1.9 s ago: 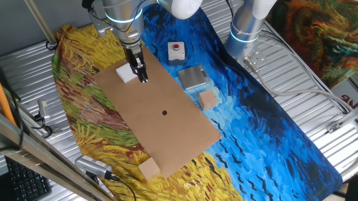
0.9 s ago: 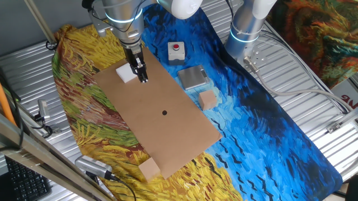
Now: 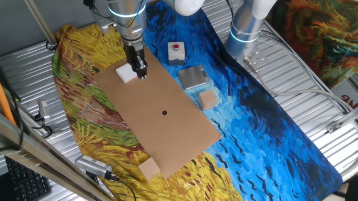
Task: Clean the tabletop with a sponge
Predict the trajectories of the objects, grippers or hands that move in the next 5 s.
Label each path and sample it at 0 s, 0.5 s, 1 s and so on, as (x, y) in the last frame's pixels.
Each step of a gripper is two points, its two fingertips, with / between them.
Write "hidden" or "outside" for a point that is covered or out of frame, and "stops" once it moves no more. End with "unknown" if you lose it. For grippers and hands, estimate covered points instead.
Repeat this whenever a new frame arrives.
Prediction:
gripper: (141, 79)/(134, 69) (138, 75)/(138, 74) (138, 75)/(138, 75) (138, 74)/(138, 74) (135, 70)/(135, 70) (129, 54)/(129, 54) (119, 65)/(119, 65) (121, 64)/(121, 64) (129, 62)/(129, 62) (128, 64)/(128, 64) (128, 65)/(128, 65)

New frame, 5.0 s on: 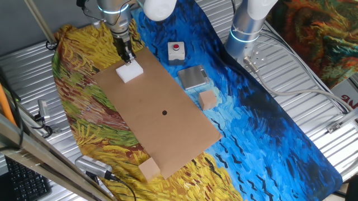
gripper: (128, 64)/(128, 64) (128, 64)/(128, 64) (128, 65)/(128, 65) (130, 67)/(126, 62) (132, 69)/(123, 58) (133, 71)/(123, 60) (133, 73)/(123, 62) stops

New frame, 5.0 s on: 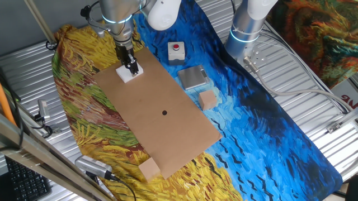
gripper: (134, 75)/(124, 65) (134, 76)/(124, 66) (134, 77)/(124, 66) (133, 77)/(124, 67) (132, 76)/(126, 69) (130, 74)/(128, 71) stops

